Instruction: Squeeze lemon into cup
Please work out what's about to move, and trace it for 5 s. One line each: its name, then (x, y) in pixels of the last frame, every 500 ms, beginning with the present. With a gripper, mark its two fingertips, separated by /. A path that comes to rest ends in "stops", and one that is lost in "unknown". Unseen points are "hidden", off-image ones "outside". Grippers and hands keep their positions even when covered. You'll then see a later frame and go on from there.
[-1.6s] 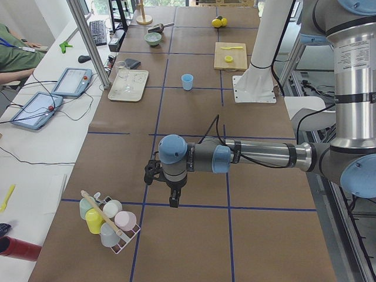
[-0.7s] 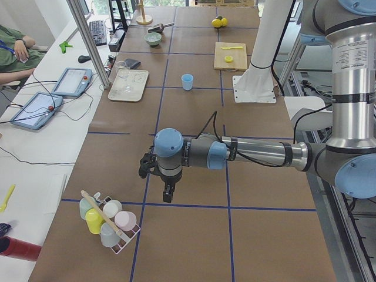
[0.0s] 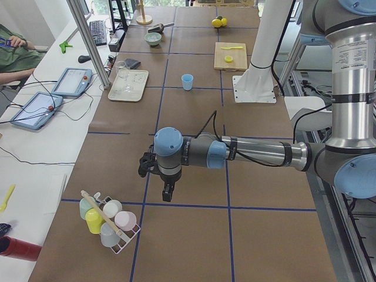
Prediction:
robot's right gripper: (190, 7)/(187, 3) (189, 11)/(185, 6) (188, 16)/(185, 11) (194, 34)/(189, 28) (211, 50)/(206, 44) (225, 59)/(220, 52) (227, 58)/(222, 52) (228, 59)/(223, 52) (230, 61)/(224, 54) stops

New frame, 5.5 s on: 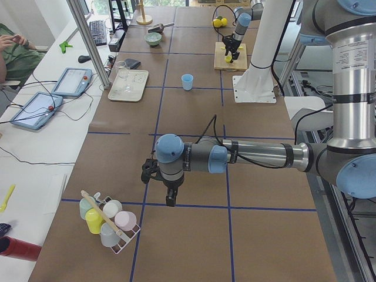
lemon slice: (229, 58) (227, 58) (226, 58) (224, 58) (222, 57) (217, 59) (206, 63) (196, 68) (189, 71) (187, 73) hidden
robot's right gripper: (231, 63)/(226, 56) (230, 63)/(226, 56) (229, 61)/(225, 57) (228, 59)/(225, 55) (222, 57)/(221, 55) (218, 59)/(217, 57) (209, 58)/(208, 56) (195, 63)/(194, 61) (188, 73)/(187, 71) stops

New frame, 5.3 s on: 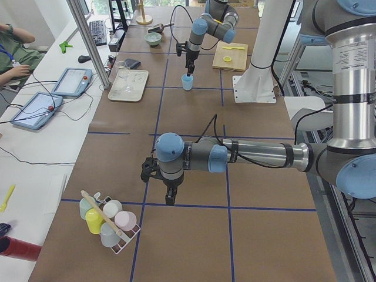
robot's left gripper: (172, 201)/(177, 181) (172, 201)/(176, 180) (170, 199)/(175, 179) (162, 191)/(168, 172) (152, 182)/(164, 165) (136, 168)/(152, 153) (142, 161)/(155, 147) (158, 157)/(166, 142) (166, 157)/(171, 143) (168, 158)/(172, 147) (167, 162)/(170, 150)
robot's right gripper: (187, 76)/(186, 69) (188, 75)/(186, 66) (184, 57)/(179, 50) (181, 31)/(176, 25) (189, 13)/(185, 6) (193, 5)/outside stops

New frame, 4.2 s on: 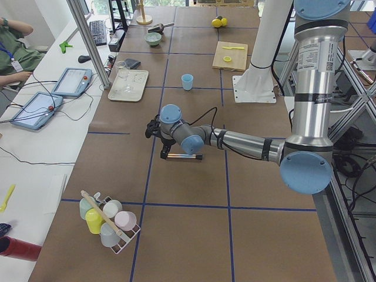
metal muddler with black tip: (183, 156) (183, 156) (183, 156) (183, 156) (182, 155) (182, 152) (173, 129) (162, 101) (159, 77) (173, 60) (179, 57)
robot's left gripper: (168, 156)/(173, 143) (167, 161)/(171, 149) (167, 161)/(170, 152) (168, 160)/(171, 153) (169, 159)/(171, 153) (168, 154)/(170, 150) (160, 133)/(162, 129) (145, 99)/(148, 96) (148, 68)/(152, 65) (168, 50)/(171, 47) (174, 44)/(178, 42)

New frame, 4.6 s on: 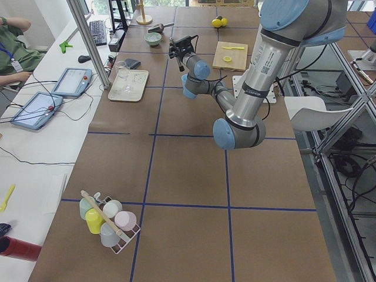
metal muddler with black tip: (177, 55) (179, 58) (182, 62) (184, 64) (183, 63) (183, 61) (179, 61) (172, 63) (169, 71) (169, 83) (173, 103)
robot's left gripper: (170, 46)/(174, 44) (176, 46)/(180, 44) (178, 53)/(182, 51) (179, 57)/(183, 55) (180, 63)/(183, 61) (180, 57)/(183, 55) (175, 47)/(179, 45) (166, 54)/(170, 52) (160, 62)/(163, 59) (157, 77)/(160, 75) (160, 102)/(162, 99)

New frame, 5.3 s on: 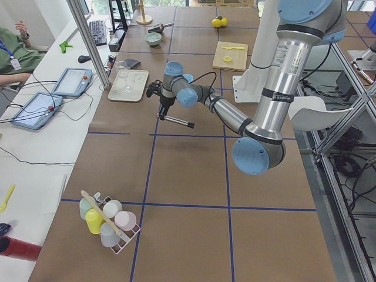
metal muddler with black tip: (176, 120) (178, 133) (179, 146) (182, 150) stops
robot's left gripper: (162, 119)/(164, 116) (165, 135)/(165, 132) (166, 150)/(166, 146) (168, 154)/(168, 151) (170, 154)/(171, 151) (171, 154)/(172, 147) (165, 149)/(169, 138) (142, 157)/(150, 146) (139, 194)/(152, 180) (170, 225)/(179, 204) (182, 221)/(187, 199)

